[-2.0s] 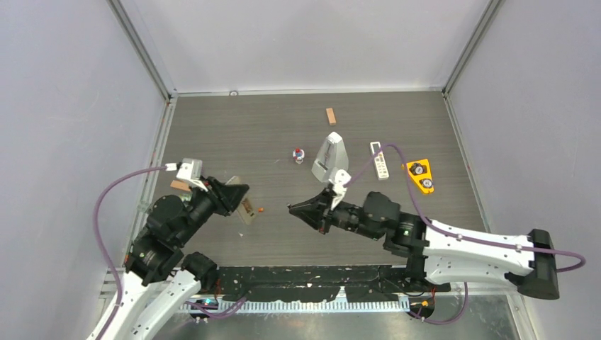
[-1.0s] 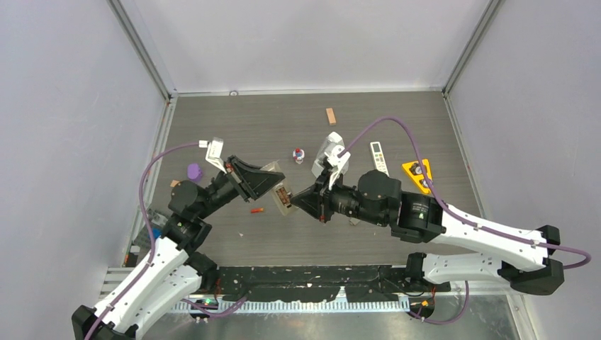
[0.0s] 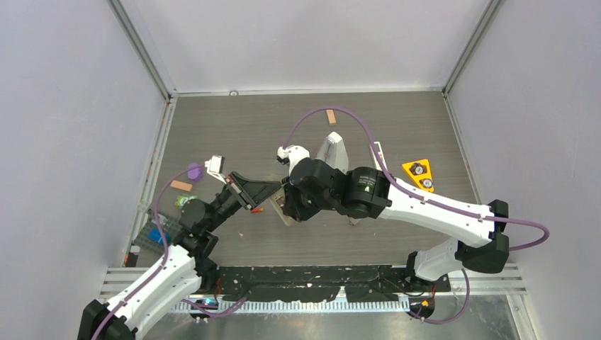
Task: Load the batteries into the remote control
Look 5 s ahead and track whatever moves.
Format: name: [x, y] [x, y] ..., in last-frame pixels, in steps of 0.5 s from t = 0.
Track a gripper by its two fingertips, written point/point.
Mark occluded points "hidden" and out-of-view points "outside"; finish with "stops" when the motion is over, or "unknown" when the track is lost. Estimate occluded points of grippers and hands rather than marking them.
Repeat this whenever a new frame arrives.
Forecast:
beige remote control: [281, 200] [281, 199] [282, 199] [277, 195] [273, 191] stops
robot's left gripper: [280, 181]/[280, 181] [280, 181]/[280, 180] [277, 178]/[276, 177] [272, 178]/[270, 175] stops
robot's right gripper: [286, 210]/[287, 210] [284, 206]/[286, 205] [275, 205]/[288, 198] [287, 195]/[295, 190] [283, 204]/[286, 202] [280, 202]/[281, 202] [279, 206]/[279, 205] [274, 211]/[279, 208] [279, 206]/[284, 203] stops

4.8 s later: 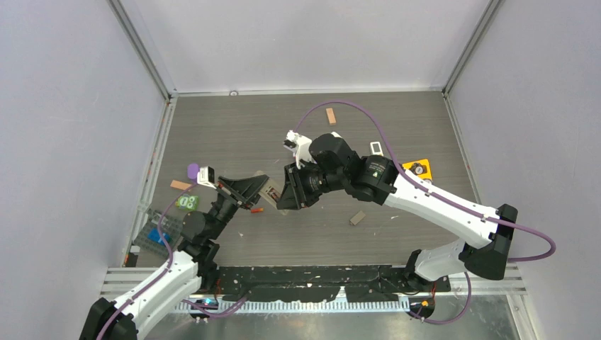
beige remote control: [272, 193] [272, 193] [274, 194] [275, 194] [278, 196] [279, 202] [273, 204] [262, 201] [239, 185] [232, 178] [233, 178]
black battery: [275, 194] [275, 194] [276, 196] [279, 196] [282, 194] [285, 207] [290, 217] [296, 229] hidden hidden hidden
robot's left gripper: [268, 176]/[266, 175] [269, 177]/[267, 175] [269, 178]/[267, 176] [271, 181]/[271, 179] [281, 188]/[287, 186] [278, 187]/[285, 187] [281, 188]/[287, 189] [259, 184]/[266, 183] [238, 165]/[244, 165] [232, 161]/[238, 161] [235, 162]/[241, 163]
robot's right gripper: [278, 206]/[282, 204] [278, 205]/[280, 204] [277, 204]/[285, 199] [278, 199]/[290, 191] [318, 212]/[333, 208] [322, 211]/[338, 208] [324, 215]/[343, 213] [310, 220]/[322, 215] [298, 235]/[299, 218] [298, 237]/[296, 222] [295, 233]/[294, 231]

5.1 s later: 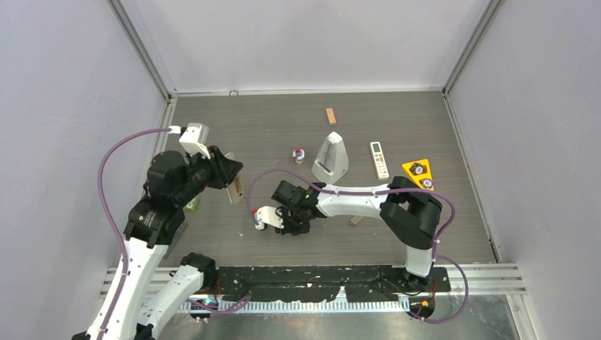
beige remote control: [233, 178] [243, 186] [255, 188] [259, 189] [261, 191] [260, 192] [259, 193] [260, 195] [261, 196] [263, 194] [266, 190]
robot's left gripper: [235, 162]/[241, 163] [241, 168]/[247, 169] [258, 170]/[262, 169] [262, 174]/[264, 170] [262, 175]/[265, 170] [260, 176]/[262, 172] [260, 179]/[262, 174] [260, 180]/[262, 176] [262, 180]/[265, 177] [264, 179]/[267, 176] [267, 173]/[269, 170]
robot's right gripper: [294, 233]/[294, 231] [293, 219]/[293, 217] [269, 178]/[271, 177] [263, 184]/[265, 183] [263, 184]/[265, 183] [265, 191]/[267, 189] [266, 197]/[272, 192] [269, 189]/[286, 183] [264, 187]/[277, 194] [262, 183]/[272, 195] [265, 187]/[272, 198]

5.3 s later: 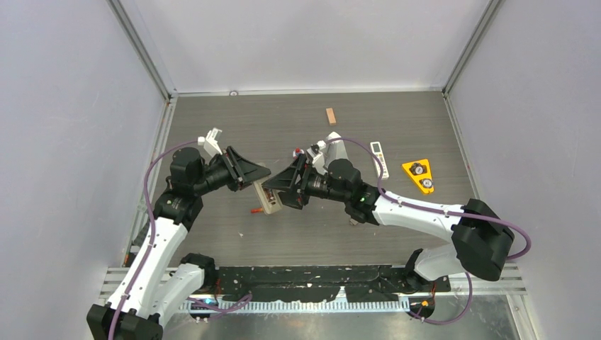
beige remote control: [266, 190] [267, 190] [269, 187] [269, 186] [269, 186] [268, 188] [265, 192] [250, 189] [224, 195] [212, 200] [205, 201]
black battery: [270, 195] [270, 195] [272, 194] [274, 193] [274, 193] [272, 195] [268, 198] [255, 195] [232, 199] [219, 201] [213, 203]
robot's left gripper: [267, 173]/[269, 170] [268, 174]/[270, 171] [269, 171]/[270, 168] [269, 170]/[270, 167] [270, 170]/[271, 166] [270, 173]/[272, 171] [268, 175]/[270, 175] [256, 173]/[260, 172] [213, 175]/[217, 172] [204, 180]/[209, 176] [196, 181]/[201, 177]
robot's right gripper: [264, 185]/[271, 197] [263, 183]/[269, 196] [264, 183]/[268, 192] [264, 184]/[266, 190] [265, 187]/[266, 191] [269, 187]/[273, 196] [288, 185]/[301, 184] [330, 205]/[348, 205] [263, 221]/[274, 206] [250, 221]/[256, 205] [243, 215]/[252, 199]

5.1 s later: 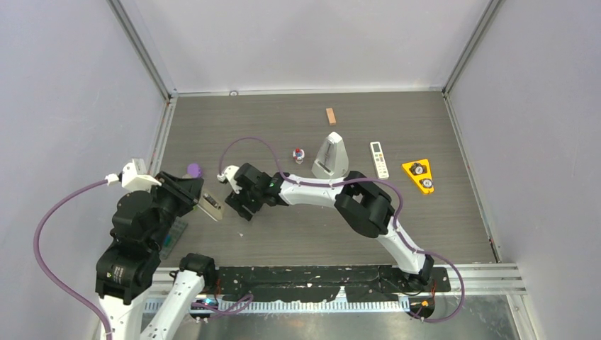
beige remote control: [205, 201] [200, 201] [202, 201] [203, 200] [205, 200] [205, 202] [205, 203] [205, 203] [212, 202] [250, 194] [274, 188]
black battery: [212, 203] [208, 202] [209, 202] [210, 201] [211, 202] [211, 203] [211, 205] [211, 204] [219, 203] [256, 197] [280, 192]
red-orange battery: hidden [240, 202] hidden hidden hidden hidden hidden hidden hidden [293, 182] [288, 187]
robot's left gripper: [195, 181]/[200, 177] [189, 181]/[194, 177] [189, 181]/[195, 177] [193, 180]/[198, 176] [193, 180]/[198, 176] [194, 182]/[199, 178] [193, 183]/[198, 179] [192, 183]/[198, 179] [200, 182]/[205, 179] [254, 175]/[257, 173] [278, 169]/[278, 167]
robot's right gripper: [242, 214]/[252, 199] [225, 197]/[242, 189] [239, 196]/[250, 189] [247, 206]/[261, 196] [245, 214]/[259, 202] [254, 220]/[266, 208] [249, 222]/[264, 210] [251, 216]/[257, 212] [279, 207]/[280, 207] [309, 197]/[310, 196] [291, 196]/[292, 195]

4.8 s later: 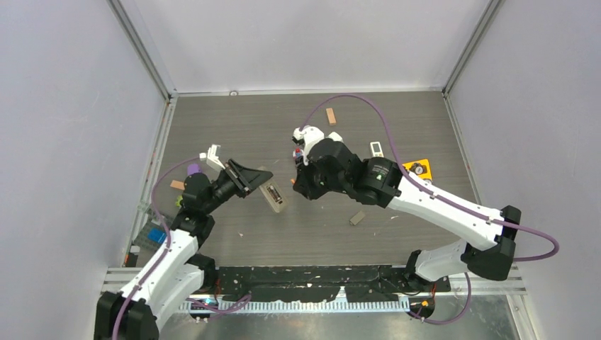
beige remote control: [269, 190] [279, 187] [279, 186] [278, 185] [277, 183] [274, 180] stops
black battery: [275, 194] [284, 190] hidden hidden [280, 184] [278, 182] stops
red-orange battery: [293, 182] [284, 191] hidden hidden [278, 187] [277, 185] stops
robot's left gripper: [269, 174]/[271, 172] [279, 170]/[279, 168] [279, 168]/[278, 166] [278, 170]/[278, 167] [276, 170]/[274, 166] [270, 163]/[266, 159] stops
robot's right gripper: [296, 187]/[298, 186] [290, 195]/[292, 194] [286, 194]/[289, 192] [281, 197]/[291, 189] [290, 191]/[307, 182] [288, 187]/[303, 180] [283, 187]/[297, 180] [277, 187]/[292, 180] stops

